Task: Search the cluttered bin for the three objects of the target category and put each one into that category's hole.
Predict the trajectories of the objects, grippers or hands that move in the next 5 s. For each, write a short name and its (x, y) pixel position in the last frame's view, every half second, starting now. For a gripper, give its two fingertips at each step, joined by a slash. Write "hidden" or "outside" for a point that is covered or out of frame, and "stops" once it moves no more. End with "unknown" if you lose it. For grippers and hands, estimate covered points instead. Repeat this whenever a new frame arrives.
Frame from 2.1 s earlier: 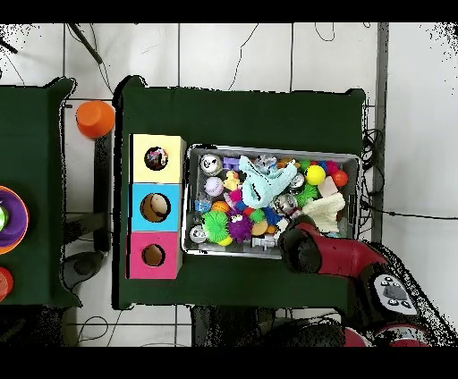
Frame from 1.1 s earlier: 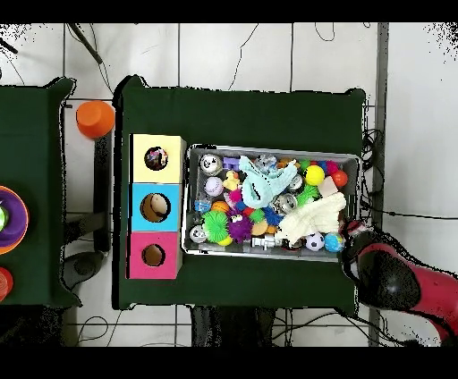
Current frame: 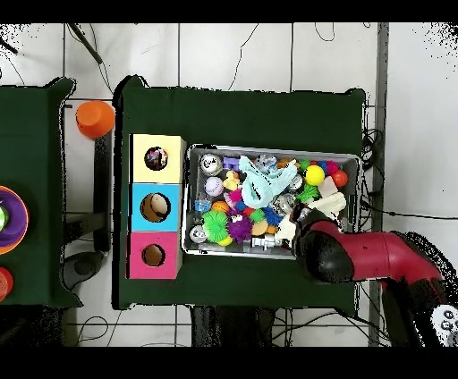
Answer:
cream cloth: (313, 217) (313, 217) (313, 216) (317, 215) (321, 213) (321, 213) (320, 216) (319, 223) (320, 227) stops
green spiky ball: (307, 194) (307, 194) (306, 195) (310, 191) (314, 185) (315, 185) (315, 188) (320, 197) (327, 204) (328, 204) (330, 211)
yellow smiley ball: (315, 175) (315, 175) (313, 176) (316, 172) (311, 166) stops
gripper: (304, 202)/(317, 208) (300, 201)/(313, 206) (299, 202)/(311, 206) (307, 192)/(319, 196) (317, 189)/(319, 189) (318, 189)/(320, 189) (318, 195)/(319, 196) (324, 213)/(325, 214) (328, 217)/(329, 217) (327, 217)/(329, 218) (328, 226)/(329, 227)

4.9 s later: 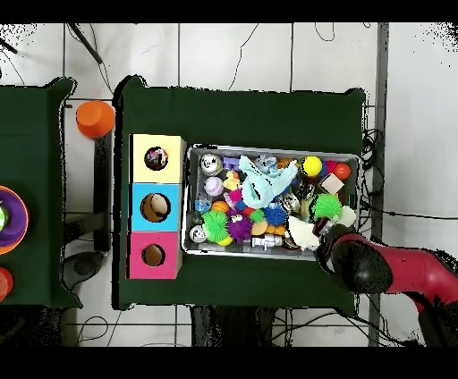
cream cloth: (320, 228) (329, 237) (335, 246) (320, 241) (315, 240) (315, 240) (317, 242) (313, 244) (308, 243) (303, 240) (302, 239)
green spiky ball: (327, 207) (340, 223) (348, 232) (331, 226) (327, 223) (327, 224) (327, 226) (322, 229) (314, 230) (308, 226) (305, 225)
gripper: (326, 221)/(327, 222) (341, 238)/(342, 239) (347, 248)/(348, 249) (330, 241)/(332, 242) (325, 239)/(327, 240) (326, 240)/(328, 241) (328, 242)/(330, 243) (323, 244)/(325, 245) (314, 244)/(315, 245) (305, 239)/(306, 240) (308, 237)/(309, 238)

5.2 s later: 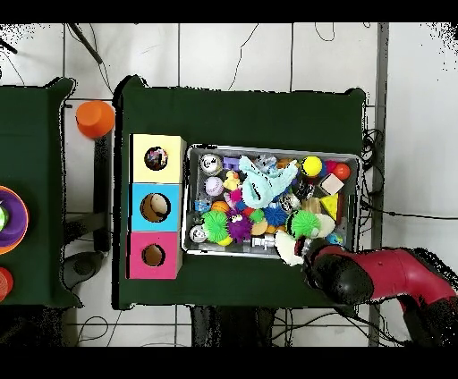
cream cloth: (302, 239) (296, 223) (297, 214) (299, 210) (298, 209) (301, 209) stops
green spiky ball: (306, 225) (302, 193) (306, 187) (310, 187) (308, 188) (312, 188) (320, 185) (328, 179) (327, 177) stops
light blue cloth: (265, 182) (265, 182) (262, 182) (261, 181) (261, 181) (261, 181) (261, 181) (261, 181) (259, 181) (256, 180) (254, 180)
yellow smiley ball: (311, 166) (312, 166) (307, 165) (301, 165) (300, 164) (301, 166) (301, 167) (300, 168) stops
blue spiky ball: (276, 214) (275, 212) (273, 208) (273, 206) (272, 205) (273, 206) (274, 207) (274, 207) (273, 207) hidden hidden
clear bluish ball: (266, 164) (266, 164) (261, 163) (260, 163) (260, 163) (260, 163) (260, 163) (260, 163) (259, 163) (257, 163) (255, 163)
gripper: (308, 235)/(310, 236) (298, 199)/(299, 199) (298, 187)/(303, 188) (294, 185)/(306, 187) (294, 185)/(306, 189) (304, 192)/(315, 197) (318, 190)/(330, 196) (315, 188)/(327, 194) (292, 176)/(302, 184) (290, 173)/(299, 183) (289, 174)/(296, 184)

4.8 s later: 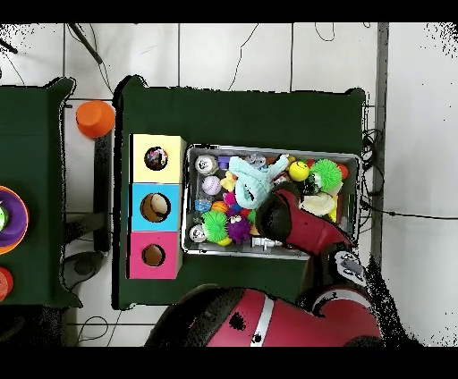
light blue cloth: (255, 180) (252, 179) (243, 177) (241, 174) (240, 174) (241, 174) (245, 177) (240, 177) stops
clear bluish ball: (256, 163) (253, 162) (244, 162) (236, 162) (233, 162) (228, 163) (227, 163) (224, 162) (205, 164) stops
gripper: (290, 173)/(298, 183) (286, 173)/(294, 183) (274, 162)/(280, 174) (265, 155)/(269, 168) (264, 154)/(267, 167) (257, 150)/(260, 162) (258, 145)/(260, 158) (243, 146)/(245, 159) (218, 165)/(223, 177) (227, 221)/(235, 230) (235, 235)/(245, 242)

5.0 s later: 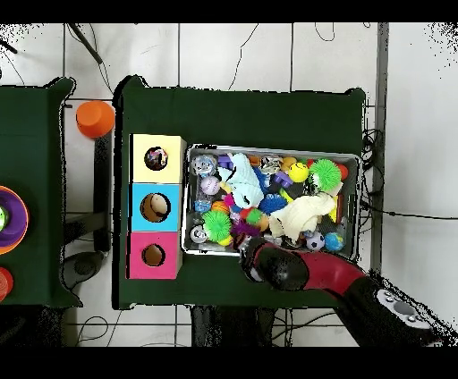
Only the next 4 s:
cream cloth: (302, 215) (302, 215) (302, 215) (303, 213) (311, 207) (325, 192) (333, 185) stops
green spiky ball: (326, 175) (326, 175) (326, 175) (325, 175) (325, 174) (331, 168) (335, 165) stops
purple spiky toy: (245, 233) (242, 228) (244, 230) (255, 226) (275, 209) (295, 209) (301, 207) stops
blue spiky ball: (273, 205) (273, 204) (273, 203) (274, 201) (276, 196) stops
gripper: (237, 237)/(247, 244) (222, 224)/(233, 229) (231, 232)/(242, 237) (249, 230)/(261, 235) (283, 197)/(295, 202) (322, 172)/(335, 176) (339, 163)/(353, 165) (340, 161)/(354, 164) (340, 160)/(354, 162)

